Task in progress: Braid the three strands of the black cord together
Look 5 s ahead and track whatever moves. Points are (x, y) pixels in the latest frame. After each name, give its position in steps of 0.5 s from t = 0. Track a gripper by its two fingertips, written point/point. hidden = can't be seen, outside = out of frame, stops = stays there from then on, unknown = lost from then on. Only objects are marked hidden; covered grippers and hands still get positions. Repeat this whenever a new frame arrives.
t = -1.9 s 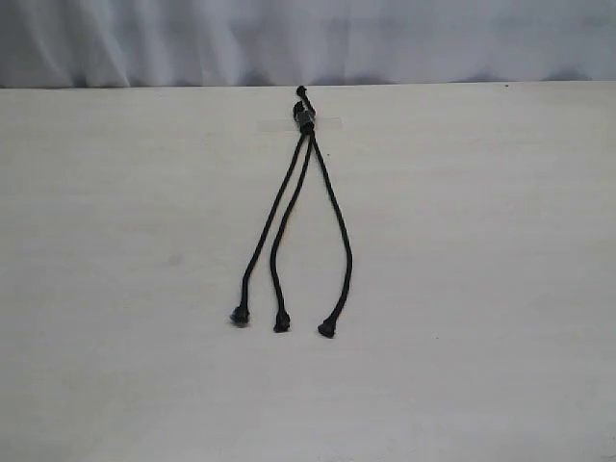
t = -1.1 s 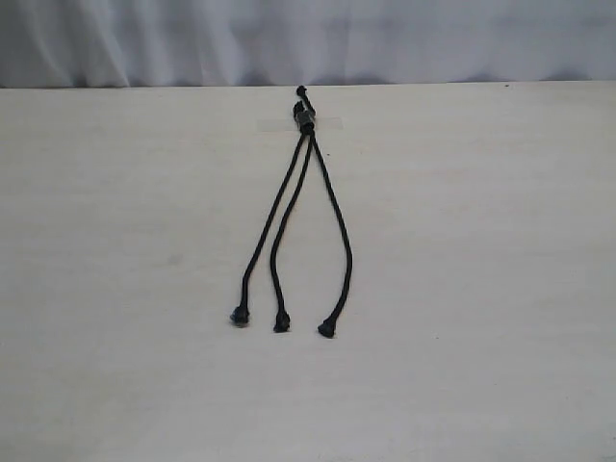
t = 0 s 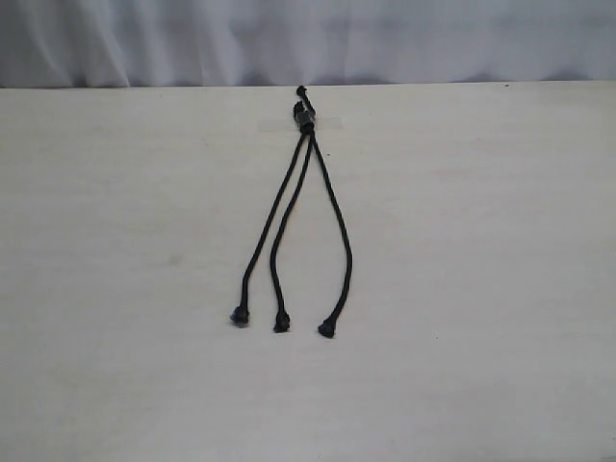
black three-strand cord: (296, 220) (296, 220) (296, 220) (296, 220) (296, 220) (293, 218) (290, 218) (292, 218) (303, 207) (315, 203) (320, 203)
robot's left gripper: outside outside outside outside outside outside outside outside outside (12, 290)/(12, 290) (154, 252)/(154, 252)
robot's right gripper: outside (566, 225)/(571, 227) (341, 265)/(345, 265) (268, 295)/(276, 290) (275, 307)/(287, 300) (210, 259)/(215, 258) (217, 262)/(247, 251) (239, 291)/(265, 283) (349, 227)/(354, 225) (416, 220)/(420, 220) (400, 216)/(433, 214)

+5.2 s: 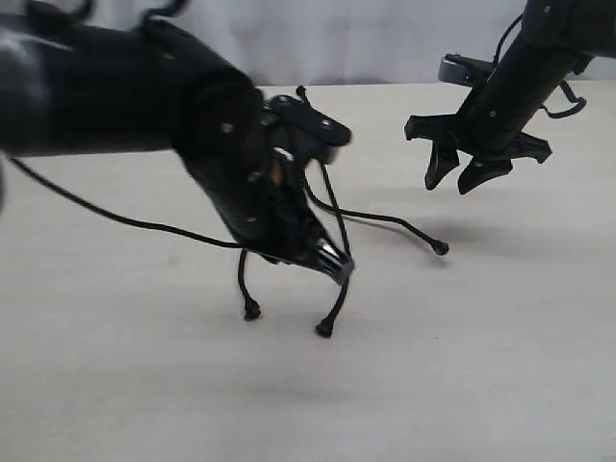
black three-strand cord: (321, 204) (321, 204) (321, 203) (301, 199) (293, 207) (299, 210) (308, 212) (312, 213) (318, 204) (324, 198) (327, 200)
robot's left gripper: (295, 259)/(295, 259) (326, 291)/(356, 314) (335, 318)/(337, 320) (262, 198)/(262, 198) (205, 261)/(205, 261) (283, 294)/(284, 294) (219, 256)/(251, 259) (174, 227)/(212, 230) (181, 239)/(200, 241) (187, 248)/(189, 248) (189, 249)/(191, 249)
robot's right gripper: (426, 185)/(459, 191) (431, 184)/(465, 189) (431, 184)/(465, 189) (431, 195)/(464, 199) (385, 221)/(414, 229) (367, 205)/(398, 209) (376, 234)/(407, 234) (295, 290)/(325, 269) (311, 275)/(314, 271) (377, 204)/(380, 202) (387, 228)/(390, 227)

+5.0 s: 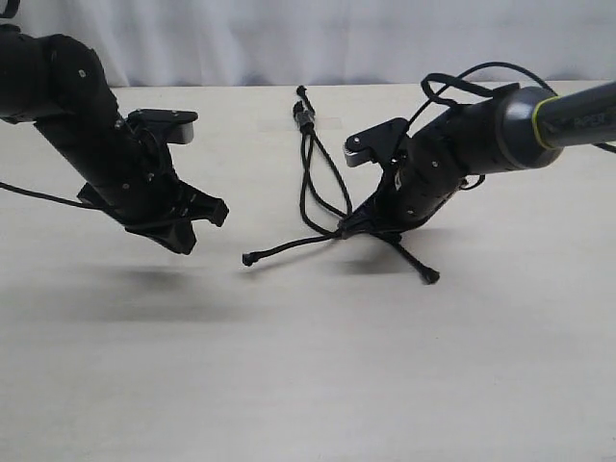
black three-strand cord: (327, 200) (314, 207) (314, 214) (315, 216) stops
robot's left gripper: (189, 249)/(191, 249) (191, 242)/(194, 242) (225, 250)/(227, 250) (269, 296)/(271, 296) (273, 300)/(275, 300) (144, 232)/(146, 233) (34, 174)/(37, 174) outside outside outside outside
robot's right gripper: (387, 228)/(390, 227) (367, 276)/(370, 274) (357, 304)/(360, 303) (351, 307)/(354, 306) (345, 290)/(368, 287) (441, 230)/(447, 230) (540, 248)/(545, 247) outside outside (607, 336)/(612, 335) (607, 335)/(612, 335)

